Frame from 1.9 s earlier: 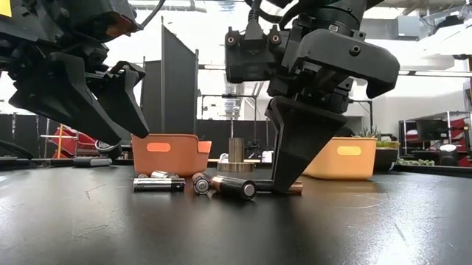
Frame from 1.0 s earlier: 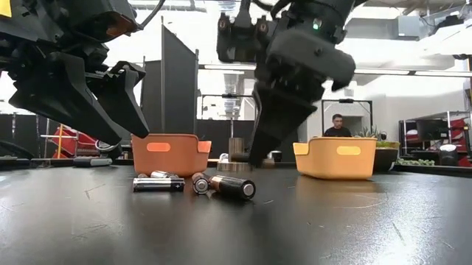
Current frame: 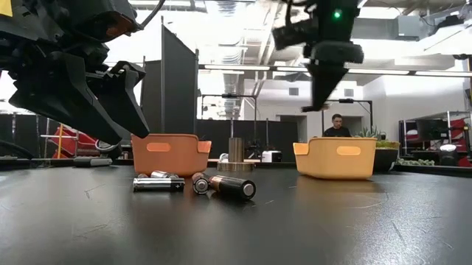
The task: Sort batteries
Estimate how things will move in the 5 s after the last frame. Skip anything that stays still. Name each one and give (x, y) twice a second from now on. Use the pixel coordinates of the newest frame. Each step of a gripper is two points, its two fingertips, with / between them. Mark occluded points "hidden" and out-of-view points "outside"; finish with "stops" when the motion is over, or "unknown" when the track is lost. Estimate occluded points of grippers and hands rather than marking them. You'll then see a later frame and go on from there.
black and copper battery: (233, 187) (233, 187) (233, 187) (233, 187) (233, 187) (233, 187) (233, 187) (237, 187) (245, 186) stops
silver and black battery: (156, 180) (156, 180) (156, 180) (156, 180) (153, 180) (144, 180) (93, 186) (26, 194) hidden hidden hidden
silver and black battery: (165, 177) (165, 177) (165, 177) (165, 177) (165, 177) (166, 177) (171, 177) (181, 158) (188, 129) hidden hidden
black and copper battery: (206, 180) (206, 180) (206, 180) (206, 180) (206, 180) (206, 180) (207, 180) (213, 180) (221, 180) stops
left gripper: (117, 144)/(145, 137) (113, 144)/(143, 138) (118, 154)/(150, 143) (134, 151)/(165, 143) (149, 162)/(180, 156) (155, 182)/(182, 174) (162, 185)/(180, 179) (178, 164)/(188, 160) (178, 133)/(185, 131) (132, 133)/(145, 128) (66, 138)/(96, 125)
right gripper: (317, 110)/(315, 110) (337, 140)/(335, 139) (322, 121)/(317, 117) (321, 109)/(314, 105) (322, 105)/(313, 101) (319, 104)/(310, 100) (318, 104)/(310, 100) (317, 103)/(309, 100) (303, 95)/(298, 92) (266, 80)/(265, 80) (228, 69)/(227, 79)

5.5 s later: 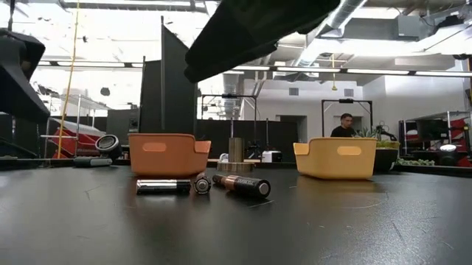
silver and black battery: hidden hidden hidden hidden hidden hidden hidden hidden (142, 217) (221, 198) (246, 192)
left gripper: (0, 144)/(46, 122) outside outside outside outside outside outside outside (92, 132)/(127, 111) (105, 102)/(129, 90) (122, 62)/(131, 62)
right gripper: (189, 59)/(190, 78) (196, 50)/(194, 75) (203, 29)/(204, 60) (208, 18)/(209, 52) (211, 10)/(212, 48) (211, 11)/(212, 48) (211, 12)/(212, 48) (212, 13)/(213, 50) (221, 61)/(217, 72) (239, 120)/(232, 117) (257, 163)/(248, 158)

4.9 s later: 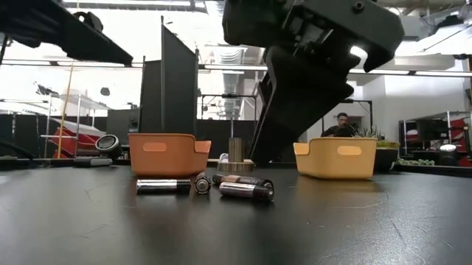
black and copper battery: (249, 186) (246, 186) (246, 186) (246, 186) (249, 186) (258, 186) (273, 185) (291, 185) (291, 185) (287, 182) (264, 171)
right gripper: (260, 163)/(250, 158) (244, 160)/(238, 155) (237, 158)/(227, 155) (235, 159)/(226, 156) (232, 168)/(224, 164) (239, 179)/(234, 174) (260, 187)/(255, 180) (279, 195)/(273, 187) (280, 194)/(275, 188) (277, 190)/(272, 186) (254, 177)/(251, 174)

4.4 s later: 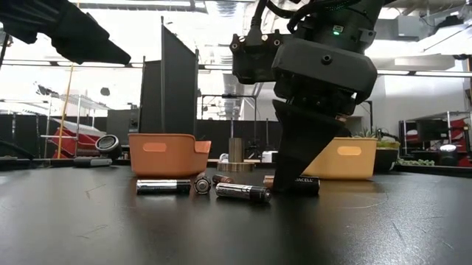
black and copper battery: (291, 185) (269, 173) (270, 133) (296, 109) (328, 116) hidden hidden hidden hidden hidden hidden
left gripper: (121, 62)/(129, 61) (121, 62)/(129, 61) (121, 62)/(129, 61) (121, 62)/(129, 61) (120, 64)/(128, 63) (119, 70)/(126, 69) (119, 73)/(125, 72) stops
right gripper: (281, 192)/(277, 188) (259, 179)/(255, 176) (261, 137)/(258, 135) (289, 112)/(286, 110) (309, 116)/(306, 113) (276, 106)/(271, 101) (250, 123)/(243, 117) (232, 180)/(226, 174) (237, 195)/(231, 186) (239, 200)/(235, 192) (239, 199)/(235, 194)

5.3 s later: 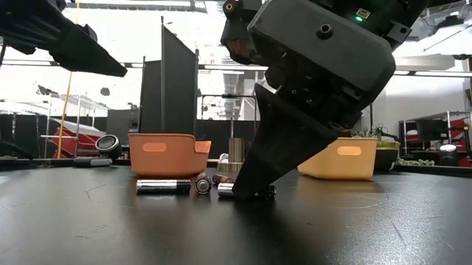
silver and black battery: (247, 191) (235, 174) (214, 148) (175, 105) hidden hidden hidden hidden hidden hidden hidden
right gripper: (240, 198)/(236, 193) (229, 180)/(225, 176) (208, 154)/(206, 150) (171, 109)/(169, 106) (173, 109)/(177, 107) (178, 112)/(183, 110) (190, 129)/(196, 126) (205, 155)/(215, 150) (211, 166)/(224, 162) stops

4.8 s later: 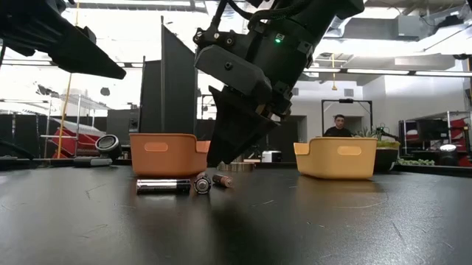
right gripper: (210, 166)/(225, 163) (210, 162)/(225, 159) (210, 161)/(225, 158) (216, 164)/(228, 160) (223, 169)/(236, 165) (184, 139)/(203, 139) (146, 110)/(170, 113) (164, 30)/(183, 45) (207, 62)/(221, 75) (212, 116)/(221, 121) (214, 170)/(214, 166)

